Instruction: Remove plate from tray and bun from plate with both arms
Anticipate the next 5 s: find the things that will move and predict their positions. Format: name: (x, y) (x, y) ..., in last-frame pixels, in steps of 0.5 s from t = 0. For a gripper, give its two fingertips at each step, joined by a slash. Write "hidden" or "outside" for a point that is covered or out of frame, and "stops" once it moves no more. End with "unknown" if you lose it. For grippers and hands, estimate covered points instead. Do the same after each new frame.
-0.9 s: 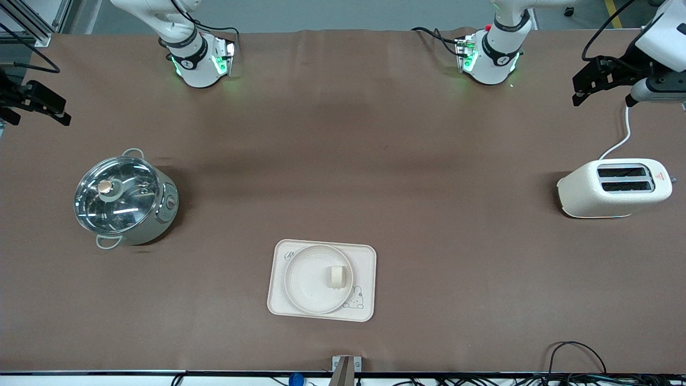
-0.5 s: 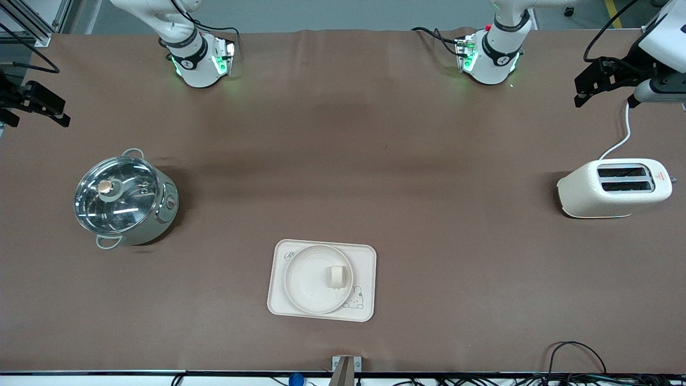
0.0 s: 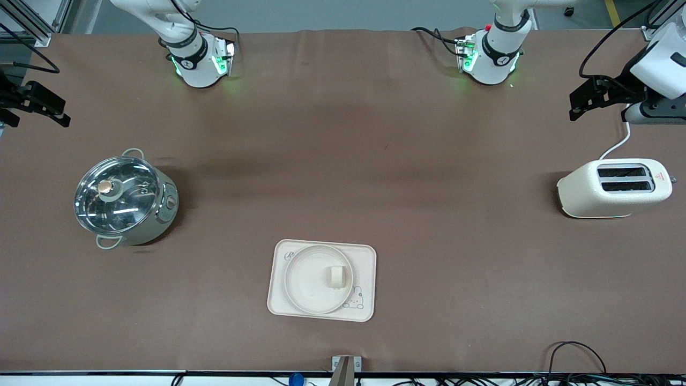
round cream plate: (318, 279) (318, 279) (318, 279) (318, 279) (318, 279) (319, 278) (323, 276) (322, 252) (325, 216) (330, 202) (329, 203)
small white bun: (338, 277) (338, 277) (338, 277) (338, 277) (338, 277) (338, 276) (342, 274) (341, 250) (343, 212) (349, 198) (349, 198)
robot's left gripper: (572, 118)/(620, 118) (573, 118)/(621, 118) (573, 121)/(621, 121) (571, 126)/(618, 127) (572, 129)/(619, 129) (572, 129)/(618, 129) (573, 127)/(619, 127) (555, 135)/(600, 132) (515, 163)/(555, 158) (459, 180)/(493, 171) (383, 195)/(410, 180)
robot's right gripper: (19, 123)/(66, 123) (38, 135)/(81, 133) (156, 215)/(188, 216) (237, 244)/(265, 247) (270, 265)/(294, 269) (281, 274)/(291, 276) (288, 277)/(289, 277) (291, 255)/(292, 255) (298, 210)/(299, 210) (296, 205)/(301, 204) (272, 209)/(296, 208)

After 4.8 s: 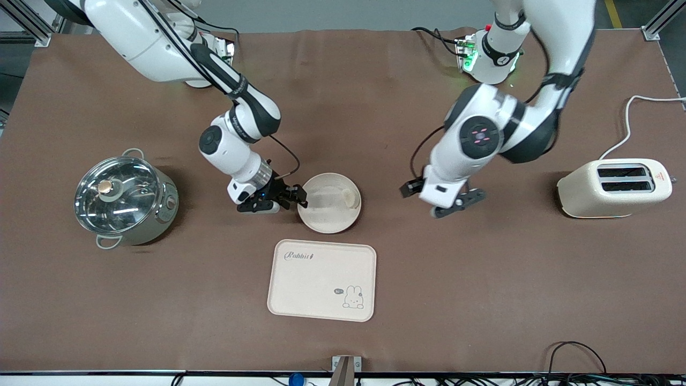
small white bun: (349, 198) hidden hidden hidden hidden hidden hidden hidden hidden (499, 235) (495, 237)
robot's left gripper: (410, 193)/(439, 181) (346, 202)/(369, 185) (341, 204)/(358, 189) (343, 203)/(356, 192) (343, 205)/(357, 194) (346, 204)/(355, 195) (347, 202)/(352, 197) (354, 203)/(360, 198) (422, 224)/(429, 217) (498, 240)/(505, 233) (489, 243)/(508, 228)
robot's right gripper: (289, 207)/(305, 205) (211, 211)/(241, 210) (132, 194)/(169, 197) (55, 165)/(96, 171) (11, 124)/(57, 130) (21, 139)/(66, 144) (19, 139)/(64, 142) (20, 137)/(65, 141) (21, 137)/(66, 140) (23, 136)/(69, 138) (26, 135)/(71, 137)

